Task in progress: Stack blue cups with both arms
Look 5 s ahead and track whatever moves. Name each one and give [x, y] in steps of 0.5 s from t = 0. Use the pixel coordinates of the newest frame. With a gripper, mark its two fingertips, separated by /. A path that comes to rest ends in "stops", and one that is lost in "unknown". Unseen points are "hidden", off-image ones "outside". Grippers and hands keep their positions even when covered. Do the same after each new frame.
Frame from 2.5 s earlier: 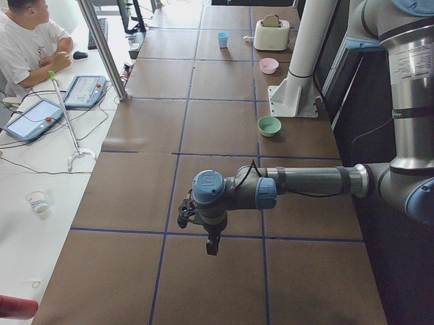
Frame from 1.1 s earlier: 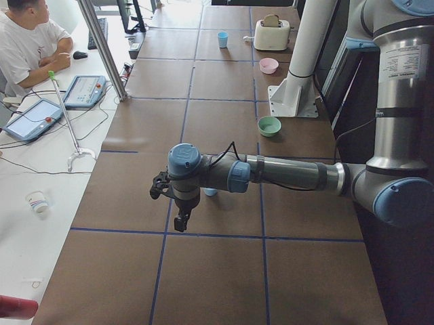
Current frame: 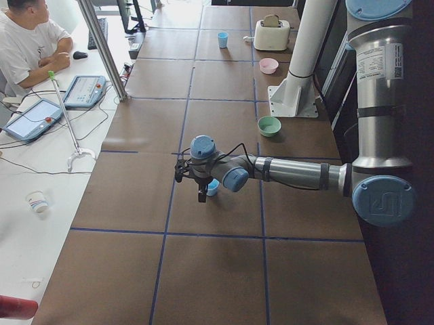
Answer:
light blue cup: [211, 186] [211, 186] [212, 175] [214, 143] [215, 112] [209, 98] [207, 93] stops
robot's left gripper: [206, 200]/[207, 181] [210, 199]/[211, 184] [212, 194]/[212, 190] [210, 163]/[210, 163] [215, 115]/[215, 115] [209, 98]/[209, 97] [209, 98]/[209, 97] [210, 98]/[209, 86] [207, 111]/[210, 99] [188, 162]/[197, 146] [200, 220]/[208, 197]
robot's right gripper: [233, 9]/[231, 5] [233, 9]/[231, 5] [233, 9]/[231, 5] [233, 9]/[231, 5] [233, 9]/[231, 5] [233, 9]/[231, 5] [233, 9]/[231, 5] [232, 9]/[230, 5] [230, 9]/[227, 4] [227, 9]/[224, 5] [224, 11]/[221, 7]

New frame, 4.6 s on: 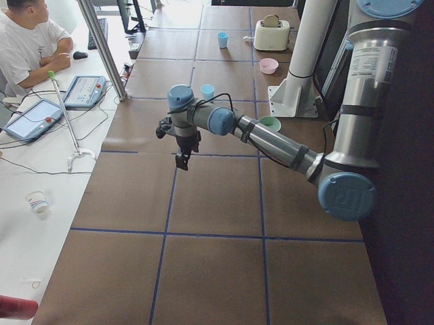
light blue cup: [222, 40] [222, 40] [222, 40] [222, 40] [222, 40] [222, 40] [222, 40] [222, 41] [218, 52] [215, 63] [211, 73]
robot's left gripper: [186, 174]/[196, 157] [206, 224]/[212, 200] [216, 230]/[221, 205] [218, 234]/[223, 209] [219, 235]/[223, 210] [219, 234]/[223, 209] [219, 234]/[223, 209] [219, 233]/[223, 208] [219, 236]/[222, 211] [217, 238]/[218, 212] [217, 237]/[217, 212]
robot's right gripper: [227, 9]/[224, 5] [223, 12]/[221, 8] [220, 24]/[219, 19] [221, 35]/[220, 29] [226, 38]/[225, 33] [228, 41]/[226, 35] [227, 40]/[227, 39] [225, 40]/[225, 40] [218, 47]/[218, 47] [214, 63]/[215, 62] [217, 72]/[217, 72]

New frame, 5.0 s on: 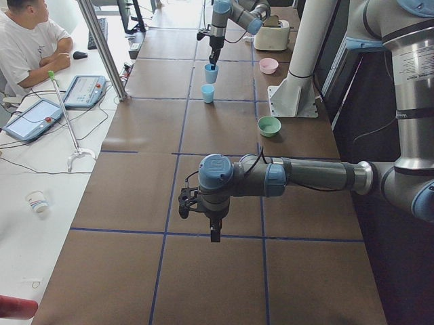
light blue cup: [211, 74] [210, 78] [209, 83] [208, 87] [207, 91] stops
robot's right gripper: [217, 73]/[217, 72] [213, 78]/[214, 78] [216, 81]/[216, 81] [215, 83]/[217, 78] [208, 74]/[212, 66] [207, 45]/[206, 38] [223, 21]/[220, 15] [234, 12]/[232, 7] stops

